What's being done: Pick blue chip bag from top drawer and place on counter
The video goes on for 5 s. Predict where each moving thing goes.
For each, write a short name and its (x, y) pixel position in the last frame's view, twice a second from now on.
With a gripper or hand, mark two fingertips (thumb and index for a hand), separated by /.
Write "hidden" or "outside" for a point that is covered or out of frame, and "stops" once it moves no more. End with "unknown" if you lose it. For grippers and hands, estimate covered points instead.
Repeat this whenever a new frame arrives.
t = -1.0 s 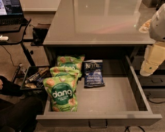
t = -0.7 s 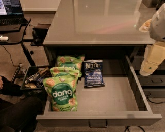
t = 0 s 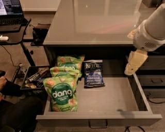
robot gripper: (128, 36)/(127, 74) (124, 37)/(121, 70) (121, 37)/(118, 69) (120, 39)/(115, 71) (115, 46)/(106, 73) (110, 49)/(101, 75) (104, 52)/(96, 76) (102, 54)/(94, 77) (99, 55)/(93, 78) (97, 57)/(92, 79) (96, 59)/(92, 81)
human hand: (6, 73)/(6, 81) (2, 78)/(4, 82) (1, 79)/(3, 83) (3, 78)/(3, 83) (5, 78)/(4, 86) (6, 79)/(6, 86) (7, 80)/(7, 87) (9, 80)/(9, 88) (9, 83)/(9, 89) (11, 84)/(11, 91) (13, 85)/(13, 92)

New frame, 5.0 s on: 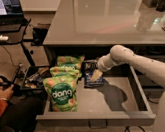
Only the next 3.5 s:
blue chip bag: (94, 73) (94, 73) (93, 73) (93, 71) (93, 70) (95, 70) (97, 68) (98, 65)
robot gripper: (96, 59)/(92, 81) (95, 61)/(92, 81) (93, 65)/(91, 79) (93, 66)/(90, 76) (93, 66)/(90, 75) (96, 65)/(93, 74) (98, 63)/(95, 72) (99, 59)/(97, 70)
human hand: (13, 85)/(13, 92) (13, 85)/(13, 92) (13, 85)/(13, 92) (10, 83)/(9, 90) (7, 80)/(5, 88) (2, 79)/(3, 85) (1, 79)/(3, 82) (1, 79)/(3, 83)

